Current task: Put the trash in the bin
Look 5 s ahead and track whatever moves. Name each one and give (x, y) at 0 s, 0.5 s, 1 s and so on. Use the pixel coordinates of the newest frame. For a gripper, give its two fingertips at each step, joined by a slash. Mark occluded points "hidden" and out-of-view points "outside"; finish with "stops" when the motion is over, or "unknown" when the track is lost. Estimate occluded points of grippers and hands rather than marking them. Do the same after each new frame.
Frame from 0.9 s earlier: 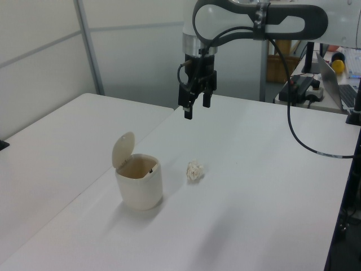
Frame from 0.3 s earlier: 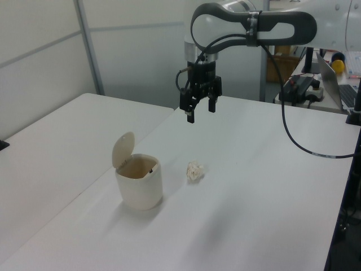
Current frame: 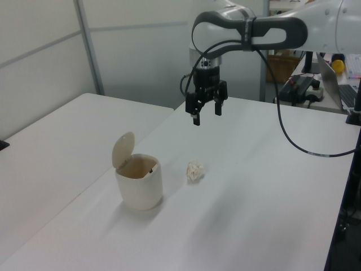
crumpled white paper ball: (195, 171) (195, 171) (195, 171) (194, 170) (193, 170) (197, 140) (166, 136) (143, 146) hidden hidden hidden
gripper: (218, 116)/(198, 125) (213, 139)/(192, 148) (209, 159)/(189, 168) (205, 165)/(185, 175) (200, 171)/(187, 177) (205, 144)/(196, 149) (170, 135)/(163, 140) (141, 145)/(133, 150) (144, 144)/(126, 155) (159, 139)/(140, 151) (190, 120)/(174, 136)

